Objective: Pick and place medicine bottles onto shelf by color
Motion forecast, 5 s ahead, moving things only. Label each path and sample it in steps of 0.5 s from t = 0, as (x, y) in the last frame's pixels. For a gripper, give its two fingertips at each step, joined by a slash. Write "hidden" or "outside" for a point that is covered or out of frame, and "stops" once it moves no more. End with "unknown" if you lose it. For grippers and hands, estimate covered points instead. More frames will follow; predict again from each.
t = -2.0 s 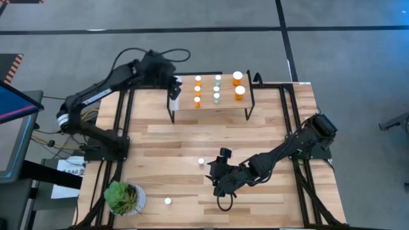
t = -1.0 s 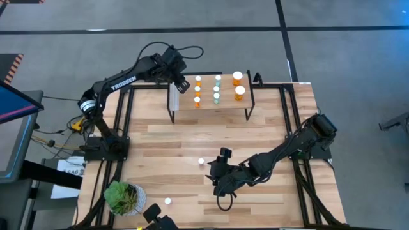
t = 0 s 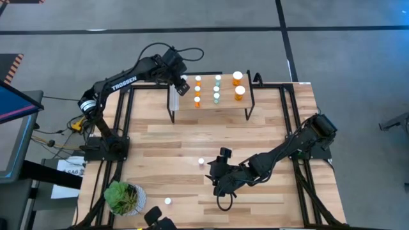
robot's left gripper: (180, 80)/(184, 85) (173, 82)/(178, 87) (170, 86)/(174, 93) (177, 126)/(179, 134) (182, 141)/(183, 150) (183, 142)/(184, 151) (184, 142)/(184, 151) (185, 143)/(186, 152) stops
robot's right gripper: (206, 175)/(208, 163) (206, 175)/(208, 163) (207, 178)/(209, 166) (209, 183)/(211, 171) (211, 187)/(212, 174) (209, 191)/(209, 178) (213, 183)/(213, 171) (214, 174)/(215, 164) (211, 170)/(213, 161) (204, 169)/(205, 161) (200, 168)/(202, 159)

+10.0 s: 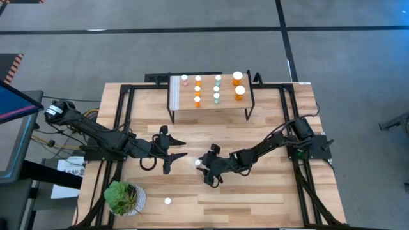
pink medicine bottle: (198, 164) (196, 158) (193, 152) (193, 144) (195, 135) (194, 134) (194, 134) (194, 134) (194, 134) (190, 128) (179, 109)
robot's left gripper: (186, 144)/(187, 153) (186, 144)/(187, 153) (186, 142)/(188, 151) (186, 139)/(188, 148) (186, 137)/(189, 147) (186, 132)/(190, 142) (190, 130)/(194, 141) (190, 132)/(193, 138) (191, 134)/(193, 138) (190, 131)/(192, 135) (178, 109)/(181, 111)
robot's right gripper: (196, 168)/(199, 159) (197, 166)/(198, 161) (195, 163)/(197, 158) (191, 143)/(192, 138) (192, 137)/(194, 132) (192, 137)/(194, 131) (192, 137)/(194, 131) (192, 137)/(194, 132) (192, 137)/(194, 132) (194, 142)/(197, 133) (197, 149)/(201, 138)

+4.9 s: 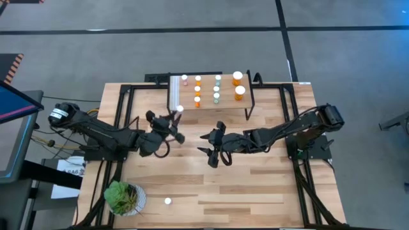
pink medicine bottle: (179, 112) (178, 96) (185, 96) (182, 97) (183, 98) (183, 99) stops
robot's left gripper: (178, 112)/(181, 114) (176, 97)/(180, 99) (183, 97)/(187, 99) (182, 97)/(185, 99) (183, 98)/(186, 100) (184, 99)/(187, 101) (182, 99)/(188, 102) (183, 101)/(190, 105) (179, 99)/(186, 103) (179, 101)/(184, 107) (181, 102)/(184, 108)
robot's right gripper: (197, 148)/(201, 137) (198, 151)/(201, 140) (199, 155)/(202, 144) (199, 156)/(202, 144) (199, 155)/(202, 144) (199, 155)/(202, 144) (199, 155)/(202, 144) (199, 155)/(202, 144) (199, 155)/(202, 144) (199, 155)/(202, 144) (201, 160)/(204, 149)

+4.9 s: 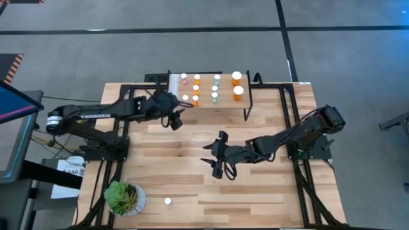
pink medicine bottle: (186, 100) (185, 100) (186, 100) (201, 133) (212, 159) (213, 159) (211, 159) (210, 158) (210, 161) (210, 166) (210, 167)
robot's left gripper: (180, 103)/(184, 110) (182, 96)/(185, 103) (185, 96)/(188, 102) (184, 96)/(188, 102) (178, 97)/(181, 103) (181, 127)/(182, 133) (183, 133)/(184, 139) (188, 142)/(188, 148) (196, 156)/(196, 161) (208, 159)/(207, 170) (208, 162)/(207, 168)
robot's right gripper: (201, 159)/(203, 147) (202, 162)/(205, 150) (202, 161)/(204, 150) (202, 161)/(205, 150) (213, 157)/(217, 147) (220, 166)/(223, 157) (211, 167)/(216, 159) (208, 164)/(213, 156) (210, 163)/(213, 159) (209, 170)/(212, 164) (209, 171)/(211, 165)

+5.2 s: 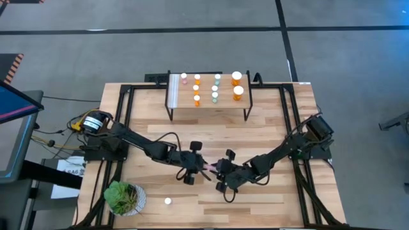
pink medicine bottle: (210, 168) (211, 165) (210, 161) (200, 158) (189, 152) (196, 149) (208, 153) (208, 154) (208, 153) (208, 151) (209, 148)
robot's left gripper: (208, 164)/(207, 167) (208, 161)/(207, 164) (211, 160)/(210, 164) (205, 159)/(203, 162) (182, 146)/(181, 150) (199, 150)/(198, 154) (207, 154)/(207, 158) (207, 154)/(207, 158) (208, 154)/(207, 160) (205, 144)/(205, 154) (201, 144)/(201, 155)
robot's right gripper: (210, 172)/(212, 166) (213, 175)/(216, 163) (230, 167)/(235, 155) (206, 178)/(207, 165) (216, 159)/(218, 148) (206, 160)/(208, 146) (206, 161)/(208, 148) (206, 157)/(207, 149) (206, 155)/(207, 150) (206, 154)/(207, 149) (207, 151)/(209, 146)

